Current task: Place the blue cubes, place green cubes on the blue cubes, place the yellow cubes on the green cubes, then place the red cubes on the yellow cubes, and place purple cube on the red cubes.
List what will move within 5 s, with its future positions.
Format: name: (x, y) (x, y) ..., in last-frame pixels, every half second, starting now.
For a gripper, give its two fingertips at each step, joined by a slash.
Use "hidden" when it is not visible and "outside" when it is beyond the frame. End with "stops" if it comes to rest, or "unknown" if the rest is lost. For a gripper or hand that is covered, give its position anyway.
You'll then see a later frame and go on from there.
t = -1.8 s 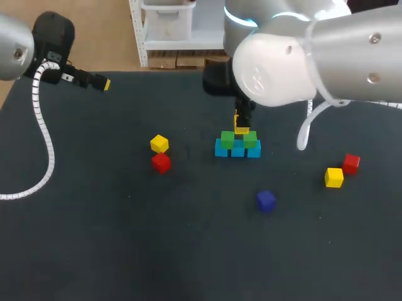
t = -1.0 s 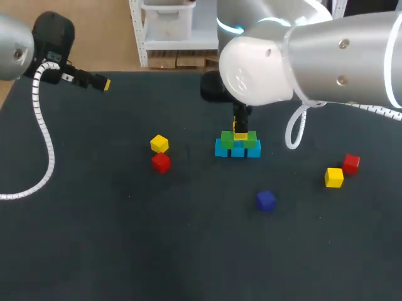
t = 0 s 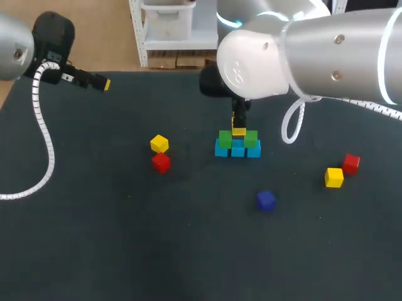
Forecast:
yellow cube: (239, 127) (239, 128) (247, 125) (276, 124) (293, 136) (293, 144) (293, 148) stops
robot's right gripper: (239, 132)/(239, 123) (239, 133)/(239, 124) (245, 129)/(246, 120) (276, 127)/(279, 119) (293, 140)/(297, 133) (293, 149)/(297, 141) (286, 143)/(296, 123) (259, 146)/(257, 117) (241, 146)/(234, 118) (231, 143)/(227, 122) (229, 145)/(226, 125)

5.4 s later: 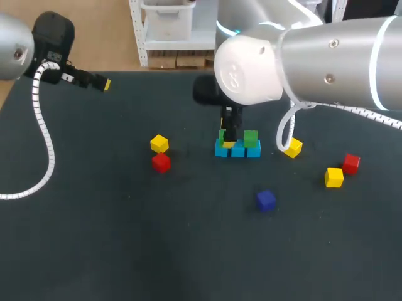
robot's right gripper: (228, 146)/(226, 129) (227, 145)/(226, 134) (227, 144)/(226, 134) (227, 142)/(226, 134) (227, 138)/(226, 130) (229, 140)/(228, 132) (230, 141)/(229, 133) (230, 142)/(229, 133) (231, 138)/(231, 114) (260, 130)/(268, 107) (283, 145)/(295, 123)

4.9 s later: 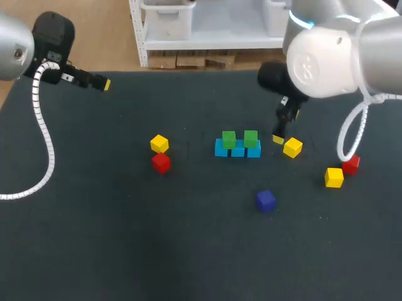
yellow cube: (293, 148) (293, 148) (292, 146) (289, 134) (283, 122) (259, 126) (248, 128) (242, 128) (241, 128) stops
robot's right gripper: (280, 142)/(292, 120) (290, 155)/(303, 134) (291, 156)/(300, 143) (291, 146)/(295, 138) (285, 127)/(287, 117) (260, 131)/(259, 121) (248, 132)/(247, 122) (244, 132)/(244, 122) (243, 132)/(242, 122) (243, 133)/(242, 124) (243, 135)/(242, 126)

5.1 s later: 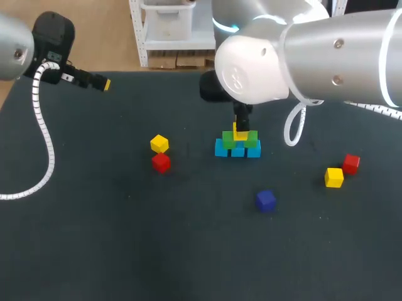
yellow cube: (334, 177) (334, 177) (334, 177) (334, 177) (334, 177) (334, 177) (334, 177) (334, 177) (334, 177) (330, 168) (326, 156)
robot's right gripper: (243, 135)/(242, 126) (242, 137)/(241, 122) (243, 135)/(242, 125) (243, 135)/(242, 126) (243, 139)/(241, 119) (265, 136)/(267, 110) (308, 151)/(308, 124) (335, 172)/(334, 144) (340, 191)/(335, 161) (341, 196)/(335, 165) (335, 183)/(333, 172)

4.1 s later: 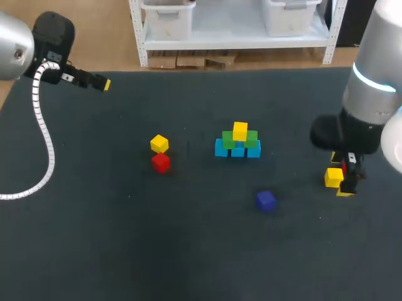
yellow cube: (334, 177) (329, 165) (325, 153) (316, 141) (289, 129) (273, 126) (262, 128) (257, 128) (255, 129) stops
robot's right gripper: (342, 193)/(336, 162) (340, 194)/(335, 166) (333, 178)/(331, 167) (318, 144)/(317, 133) (289, 131)/(288, 121) (271, 129)/(269, 120) (264, 130)/(262, 121) (259, 131)/(257, 121) (258, 131)/(256, 122) stops

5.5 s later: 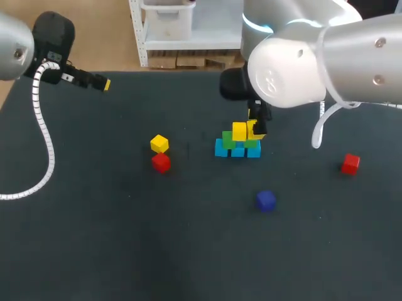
robot's right gripper: (257, 137)/(254, 120) (257, 134)/(254, 124) (256, 134)/(254, 125) (255, 133)/(253, 124) (257, 138)/(253, 120) (269, 131)/(269, 105) (297, 112)/(309, 88) (334, 93)/(356, 73) (355, 91)/(381, 74) stops

